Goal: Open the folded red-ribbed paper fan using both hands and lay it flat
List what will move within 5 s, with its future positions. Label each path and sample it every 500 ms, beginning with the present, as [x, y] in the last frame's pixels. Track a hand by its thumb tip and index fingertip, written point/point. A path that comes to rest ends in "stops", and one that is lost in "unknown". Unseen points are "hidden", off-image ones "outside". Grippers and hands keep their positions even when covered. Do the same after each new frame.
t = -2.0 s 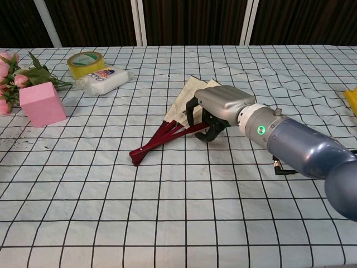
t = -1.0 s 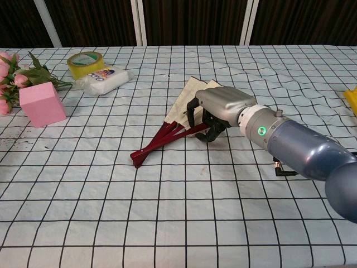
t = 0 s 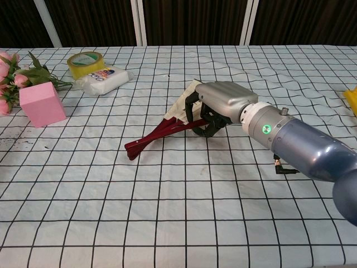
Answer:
red-ribbed paper fan: [189, 113] [189, 94] [187, 41] [173, 23] [153, 20] [131, 18] [122, 13] [126, 6] [131, 3] stops
left robot hand: outside outside outside outside outside [60, 18]/[70, 0] [90, 29]/[100, 0] [109, 36]/[119, 0] [118, 31]/[128, 0] [123, 27]/[129, 4] [127, 28]/[129, 9]
right robot hand: [193, 130]/[191, 122] [196, 106]/[194, 99] [199, 52]/[197, 44] [191, 29]/[188, 20] [174, 23]/[170, 13] [156, 23]/[152, 11] [146, 16]/[142, 4] [148, 5]/[144, 1] [153, 0]/[149, 0] stops

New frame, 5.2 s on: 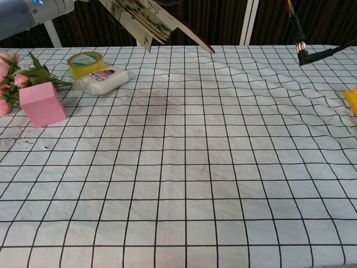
red-ribbed paper fan: [128, 3] [137, 2] [161, 4] [177, 17] [186, 32] [193, 48] [200, 61] [206, 69] [205, 82] [202, 94] [204, 108]
left robot hand: [128, 28]/[129, 11] [126, 19]/[129, 6] [113, 5]/[118, 0] [102, 3]/[109, 0] [96, 13]/[98, 4] [96, 29]/[96, 20] [99, 44]/[99, 36] [105, 56]/[105, 48] [107, 64]/[108, 57] [106, 73]/[107, 65] [97, 96]/[126, 63]
right robot hand: [155, 0]/[151, 0] [163, 0]/[158, 0] [194, 8]/[189, 0] [227, 23]/[226, 11] [252, 42]/[250, 35] [266, 61]/[264, 54] [276, 76]/[274, 70] [283, 88]/[281, 82] [291, 107]/[279, 84] [300, 125]/[276, 76] [309, 127]/[283, 71]

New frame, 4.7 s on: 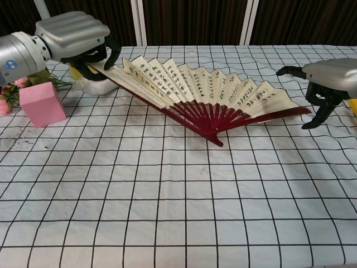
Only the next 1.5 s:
red-ribbed paper fan: [202, 97] [204, 112] stops
left robot hand: [106, 77]/[106, 69] [87, 101]/[125, 56] [57, 94]/[94, 35] outside
right robot hand: [302, 128]/[277, 74] [317, 125]/[291, 68] [338, 120]/[311, 56] outside

